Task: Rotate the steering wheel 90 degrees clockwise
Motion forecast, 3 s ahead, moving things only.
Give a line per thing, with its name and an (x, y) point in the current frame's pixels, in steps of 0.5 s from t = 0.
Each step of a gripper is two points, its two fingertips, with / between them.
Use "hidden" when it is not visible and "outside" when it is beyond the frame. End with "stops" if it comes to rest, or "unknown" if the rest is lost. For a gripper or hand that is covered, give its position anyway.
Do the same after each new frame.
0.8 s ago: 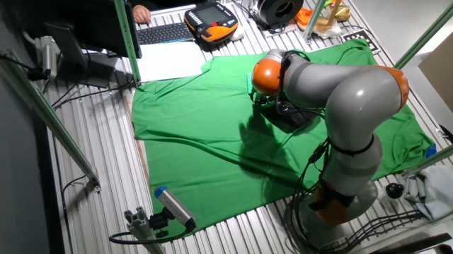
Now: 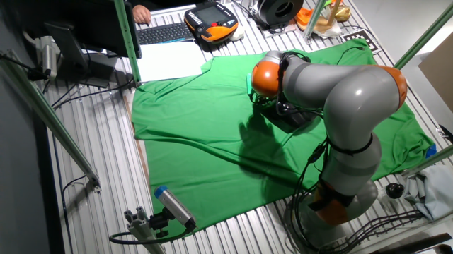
gripper: (258, 88)/(259, 94) (258, 88)/(259, 94) (258, 84)/(259, 97) (255, 84)/(256, 94) (252, 88)/(254, 94) (249, 94)/(249, 94) (245, 97)/(245, 97)

